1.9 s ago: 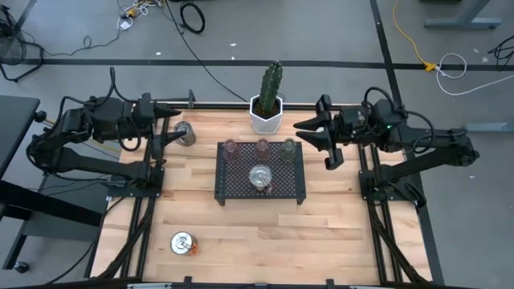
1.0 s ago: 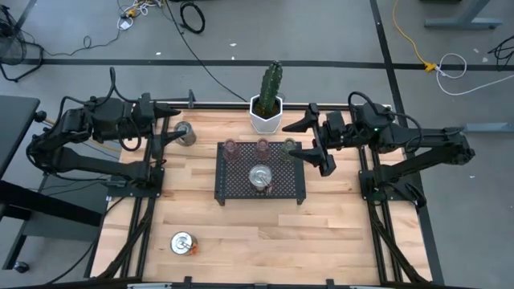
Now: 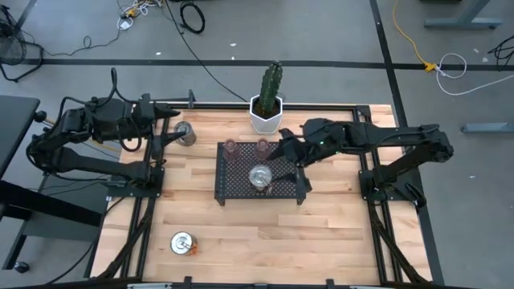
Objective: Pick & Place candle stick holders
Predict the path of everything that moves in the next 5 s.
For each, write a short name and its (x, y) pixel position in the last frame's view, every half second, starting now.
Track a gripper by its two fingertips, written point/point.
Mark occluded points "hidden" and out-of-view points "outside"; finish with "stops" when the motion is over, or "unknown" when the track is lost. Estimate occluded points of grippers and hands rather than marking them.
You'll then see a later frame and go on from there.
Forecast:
robot's right gripper: (272, 181)/(267, 161) (266, 182)/(262, 163) (264, 178)/(263, 160) (263, 180)/(261, 158) (257, 189)/(254, 167) (255, 189)/(253, 167) (249, 190)/(247, 167) (239, 182)/(239, 159) (236, 169)/(243, 148) (242, 178)/(248, 156) (256, 184)/(257, 160)

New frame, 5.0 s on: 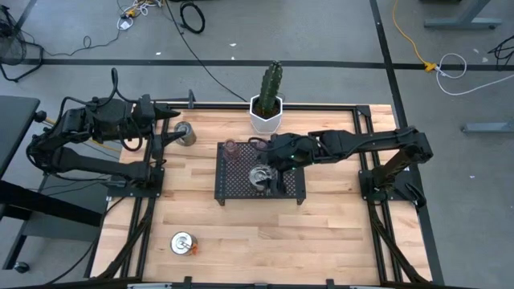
clear glass candle holder with silver top: (260, 178) (260, 178) (260, 178) (260, 178) (260, 178) (260, 178) (260, 178) (262, 177) (263, 177) (269, 176) (279, 174)
robot's right gripper: (256, 184)/(257, 160) (258, 183)/(259, 159) (257, 184)/(258, 161) (256, 187)/(256, 165) (257, 190)/(258, 167) (258, 190)/(259, 168) (258, 190)/(259, 168) (258, 189)/(259, 169) (259, 189)/(259, 169) (267, 186)/(268, 165) (276, 184)/(278, 163)

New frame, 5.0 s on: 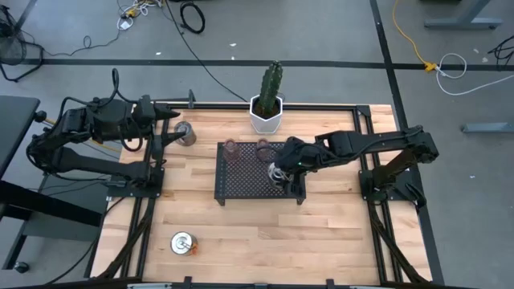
clear glass candle holder with silver top: (279, 174) (285, 176) (287, 177) (287, 177) (287, 177) (287, 178) (287, 179) stops
robot's right gripper: (276, 184)/(278, 163) (284, 186)/(286, 164) (284, 187)/(286, 166) (283, 187)/(287, 166) (283, 185)/(287, 165) (283, 187)/(288, 167) (283, 188)/(287, 168) (283, 190)/(287, 169) (283, 191)/(287, 170) (285, 192)/(288, 170) (286, 186)/(291, 164)

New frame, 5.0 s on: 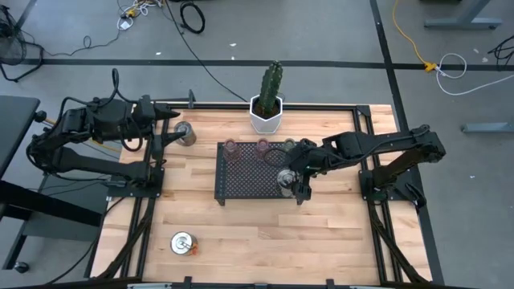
robot's left gripper: (181, 115)/(186, 133) (181, 115)/(186, 133) (181, 115)/(186, 133) (181, 115)/(186, 133) (181, 115)/(186, 133) (181, 115)/(186, 133) (181, 115)/(186, 133) (181, 115)/(186, 133) (181, 115)/(186, 133) (183, 116)/(188, 134) (196, 119)/(202, 136)
robot's right gripper: (286, 186)/(291, 164) (277, 185)/(280, 165) (284, 179)/(285, 172) (287, 176)/(287, 175) (292, 178)/(292, 178) (295, 178)/(295, 178) (295, 173)/(295, 173) (296, 174)/(296, 174) (294, 174)/(294, 174) (287, 168)/(287, 168) (278, 151)/(278, 149)

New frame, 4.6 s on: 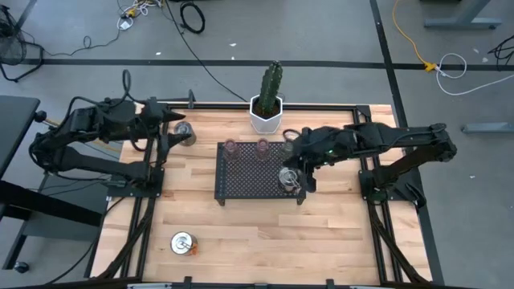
robot's left gripper: (186, 117)/(191, 135) (196, 118)/(203, 135) (187, 118)/(198, 130) (183, 116)/(197, 125) (183, 117)/(199, 126) (178, 115)/(194, 123) (175, 114)/(192, 121) (178, 117)/(195, 123) (177, 126)/(193, 133) (178, 125)/(194, 132) (175, 122)/(191, 130)
robot's right gripper: (284, 166)/(284, 166) (278, 151)/(278, 149) (278, 151)/(278, 150) (279, 152)/(279, 151) (280, 156)/(280, 155) stops

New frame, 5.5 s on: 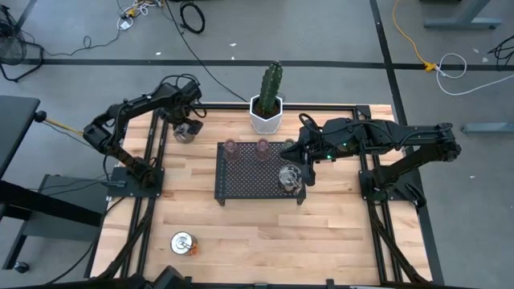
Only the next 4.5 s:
robot's left gripper: (176, 124)/(192, 132) (176, 125)/(191, 132) (178, 126)/(191, 132) (174, 119)/(187, 126) (175, 113)/(190, 120) (172, 114)/(189, 120) (176, 116)/(193, 122) (181, 119)/(197, 126) (179, 120)/(195, 127) (175, 115)/(191, 124)
robot's right gripper: (280, 156)/(280, 155) (280, 156)/(280, 155) (280, 156)/(280, 155) (280, 156)/(280, 155) (280, 156)/(281, 155) (280, 156)/(281, 155) (280, 156)/(281, 155) (281, 162)/(281, 160) (290, 161)/(290, 160) (313, 148)/(312, 146)

